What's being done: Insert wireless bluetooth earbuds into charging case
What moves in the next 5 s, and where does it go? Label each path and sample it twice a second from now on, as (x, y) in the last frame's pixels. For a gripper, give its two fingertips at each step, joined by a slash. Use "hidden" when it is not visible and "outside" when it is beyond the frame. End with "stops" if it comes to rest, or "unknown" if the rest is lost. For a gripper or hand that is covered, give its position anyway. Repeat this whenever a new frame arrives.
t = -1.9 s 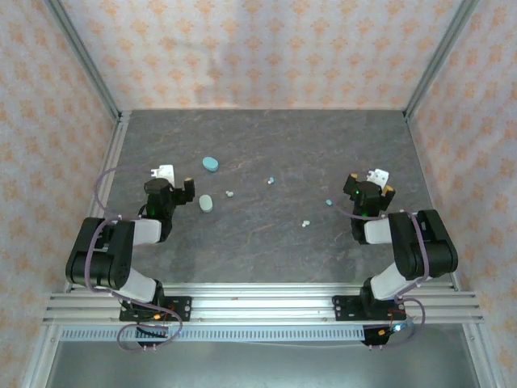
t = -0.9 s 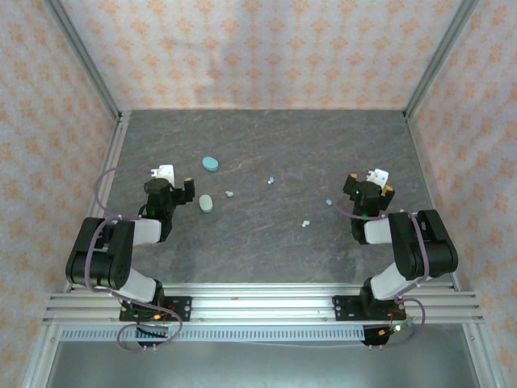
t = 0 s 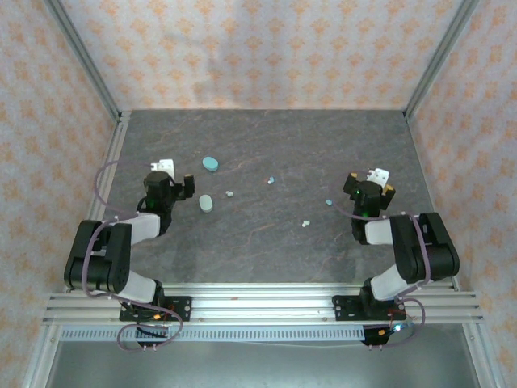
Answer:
mint green charging case: (206, 203) (206, 203) (206, 203) hidden hidden (233, 192) (244, 193) (253, 194) (255, 195) (255, 180) (256, 163)
robot's left gripper: (159, 176)/(187, 176) (154, 169)/(181, 165) (190, 206)/(213, 203) (197, 211)/(217, 209) (202, 205)/(212, 205) (215, 196)/(223, 199) (247, 198)/(252, 205) (253, 200)/(256, 208) (254, 198)/(257, 206) (245, 177)/(258, 189) (245, 162)/(258, 176)
robot's right gripper: (354, 178)/(383, 182) (354, 152)/(385, 157) (305, 191)/(331, 191) (297, 193)/(323, 194) (296, 195)/(322, 195) (278, 181)/(302, 182) (259, 189)/(277, 191) (251, 195)/(265, 198) (252, 196)/(257, 198) (254, 183)/(258, 186) (259, 160)/(261, 164)

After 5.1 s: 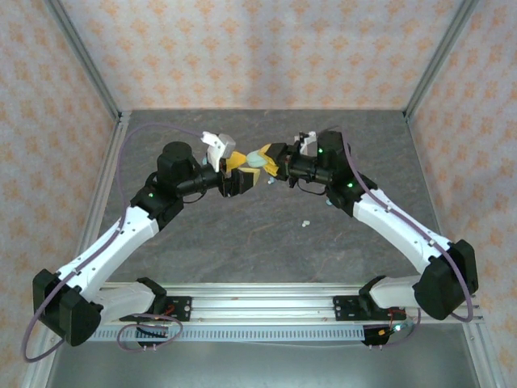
mint green charging case: (256, 159) (258, 158) (258, 156) (259, 155) (259, 154) (260, 165) (258, 172) (257, 175) (256, 178) (254, 177) (251, 174)
robot's left gripper: (247, 158)/(259, 172) (257, 149)/(264, 160) (253, 146)/(262, 158) (256, 151)/(263, 163) (260, 156)/(263, 160) (259, 167)/(260, 172) (257, 175)/(258, 181) (255, 180)/(255, 186) (255, 182)/(254, 189) (254, 181)/(254, 188) (251, 177)/(251, 184)
robot's right gripper: (258, 157)/(260, 162) (257, 157)/(258, 162) (258, 156)/(259, 161) (259, 155)/(260, 159) (260, 154)/(263, 163) (281, 167)/(293, 155) (267, 184)/(276, 165) (262, 187)/(266, 172) (258, 192)/(263, 172) (258, 187)/(261, 177) (255, 178)/(258, 172)

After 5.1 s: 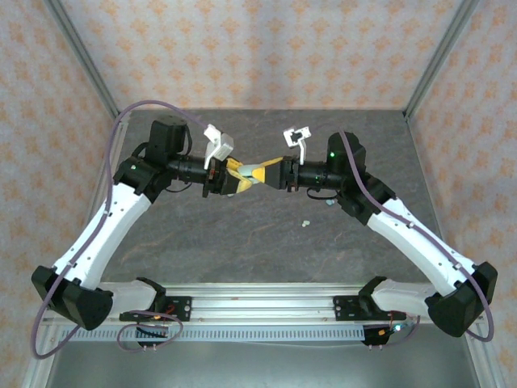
robot's left gripper: (250, 177)/(250, 183) (251, 178)/(251, 184) (252, 180)/(252, 186) (252, 180)/(252, 186) (251, 180)/(252, 187) (251, 180)/(251, 187) (250, 181)/(251, 188) (249, 186)/(249, 193) (244, 177)/(247, 193) (233, 172)/(243, 196) (239, 169)/(249, 188)
robot's right gripper: (255, 176)/(258, 170) (257, 165)/(263, 160) (263, 174)/(272, 161) (258, 195)/(267, 171) (257, 190)/(265, 169) (255, 181)/(262, 166) (254, 175)/(258, 167) (252, 168)/(252, 167) (253, 166)/(254, 165) (258, 163)/(259, 162) (259, 164)/(260, 163)

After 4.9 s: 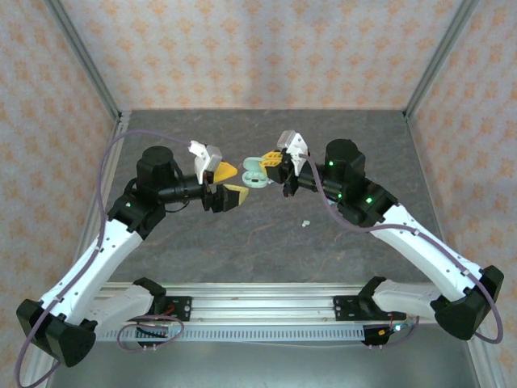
mint green charging case: (255, 172) (256, 174) (256, 174) (255, 173) (255, 174) (253, 175) (244, 175) (228, 185) (221, 194) (218, 197) (217, 198)
robot's left gripper: (237, 171)/(247, 191) (243, 169)/(252, 187) (248, 171)/(254, 188) (253, 175)/(256, 192) (254, 176)/(256, 188) (253, 179)/(255, 187) (245, 179)/(248, 186) (225, 191)/(228, 198) (215, 200)/(219, 207) (214, 202)/(218, 209) (213, 203)/(217, 210)
robot's right gripper: (259, 164)/(260, 163) (260, 166)/(260, 165) (259, 166)/(260, 165) (258, 165)/(259, 164) (258, 166)/(258, 165) (257, 169)/(259, 163) (258, 162)/(269, 148) (257, 152)/(266, 149) (233, 187)/(241, 189) (225, 194)/(231, 198) (225, 194)/(232, 200)

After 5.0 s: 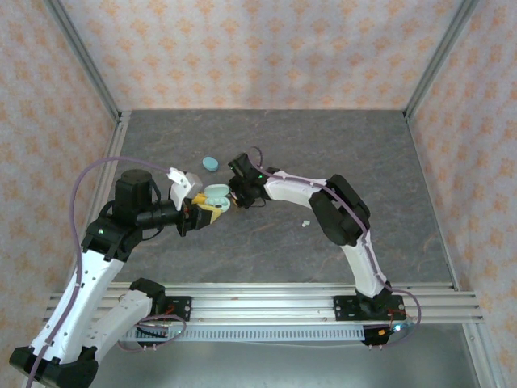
mint green charging case: (217, 198) (216, 200) (215, 201) (217, 201) (220, 199) (225, 196) (239, 189) (256, 182) (265, 181) stops
robot's left gripper: (213, 203)/(217, 210) (212, 204)/(217, 212) (211, 206)/(215, 213) (210, 207)/(214, 214) (218, 203)/(222, 210) (221, 202)/(225, 209) (244, 191)/(248, 199) (255, 182)/(258, 190) (262, 183)/(265, 191) stops
robot's right gripper: (225, 194)/(232, 200) (224, 194)/(230, 198) (228, 195)/(230, 196) (253, 202)/(255, 202) (268, 221)/(270, 221) (271, 214)/(273, 214) (286, 194)/(287, 194) (289, 194)/(290, 194) (274, 191)/(275, 191) (271, 190)/(272, 190) (266, 191)/(267, 191)

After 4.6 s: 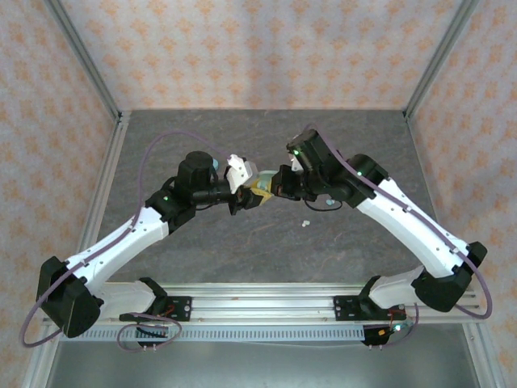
mint green charging case: (267, 183) (268, 183) (268, 184) (268, 184) (268, 183) (263, 185) (254, 194) (251, 197) stops
mint green earbud: hidden hidden hidden hidden hidden (258, 189) (249, 197) (247, 200) stops
robot's left gripper: (266, 184)/(269, 193) (265, 184)/(268, 193) (266, 186)/(269, 195) (266, 186)/(269, 195) (265, 184)/(268, 193) (260, 190)/(264, 198) (250, 198)/(254, 205) (245, 202)/(249, 209) stops
robot's right gripper: (270, 190)/(271, 190) (265, 191)/(268, 191) (263, 191)/(267, 190) (262, 191)/(270, 190) (262, 184)/(271, 183) (291, 178)/(300, 179) (302, 213)/(310, 216) (300, 221)/(306, 223) (298, 226)/(309, 230) (298, 219)/(307, 221) (298, 219)/(307, 220)

